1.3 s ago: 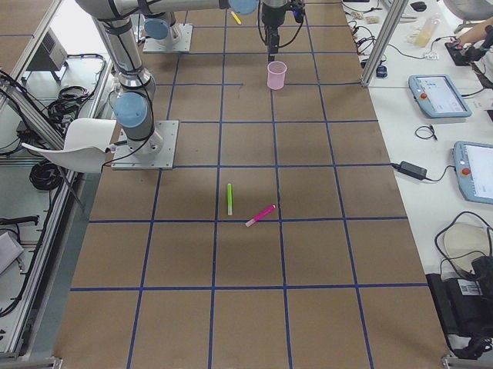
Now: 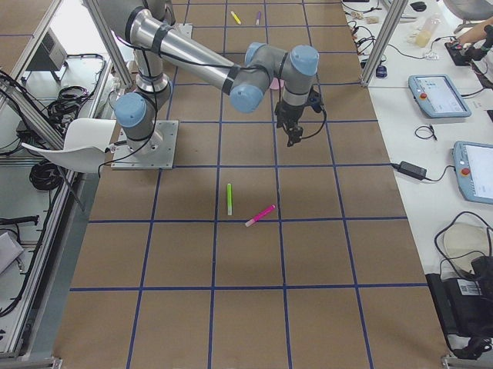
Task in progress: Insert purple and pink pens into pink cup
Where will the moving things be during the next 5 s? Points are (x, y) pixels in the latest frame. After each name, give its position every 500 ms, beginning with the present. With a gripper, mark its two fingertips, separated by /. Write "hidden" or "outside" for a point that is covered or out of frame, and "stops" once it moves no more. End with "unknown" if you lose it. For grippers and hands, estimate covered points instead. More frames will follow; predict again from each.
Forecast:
pink pen: (260, 215) (260, 215) (260, 215) (260, 215) (261, 215) (261, 215) (269, 187) (283, 121) (285, 66) (287, 46) (282, 54)
robot's left gripper: outside outside outside outside (272, 3)/(258, 2) (270, 11)/(256, 9) (269, 12)/(256, 11) (267, 13)/(256, 12) (267, 14)/(257, 13) (264, 15)/(259, 14) (263, 11)/(262, 11)
robot's right gripper: (280, 138)/(291, 156) (273, 190)/(288, 207) (268, 199)/(284, 213) (266, 201)/(279, 212) (268, 205)/(274, 210) (268, 207)/(271, 210) (279, 185)/(283, 188) (292, 109)/(296, 111) (292, 50)/(295, 53) (297, 31)/(299, 34) (293, 40)/(296, 42)

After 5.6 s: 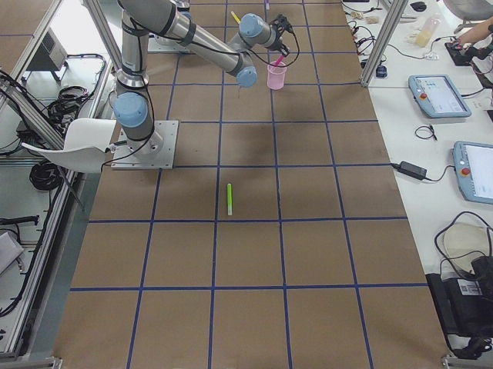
pink pen: (277, 64) (279, 73) stops
robot's left gripper: outside outside outside outside/(274, 0) (279, 10)/(278, 11) (279, 23)/(278, 23) (277, 35)/(276, 35) (274, 47)/(273, 47) (278, 50)/(270, 49) (291, 25)/(274, 28) outside/(282, 2)
robot's right gripper: (286, 49)/(288, 51) (289, 44)/(295, 52) (311, 43)/(318, 60) (293, 54)/(296, 72) (262, 53)/(263, 69) (265, 57)/(267, 71) (274, 55)/(278, 70) (277, 63)/(279, 79) (278, 65)/(280, 80) (278, 65)/(280, 80) (272, 49)/(276, 65)

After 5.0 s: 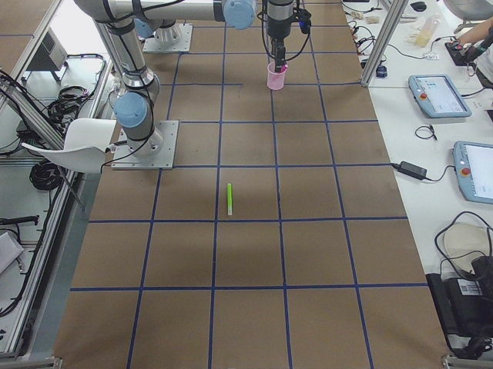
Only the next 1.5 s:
robot's left gripper: outside/(282, 1) outside outside outside

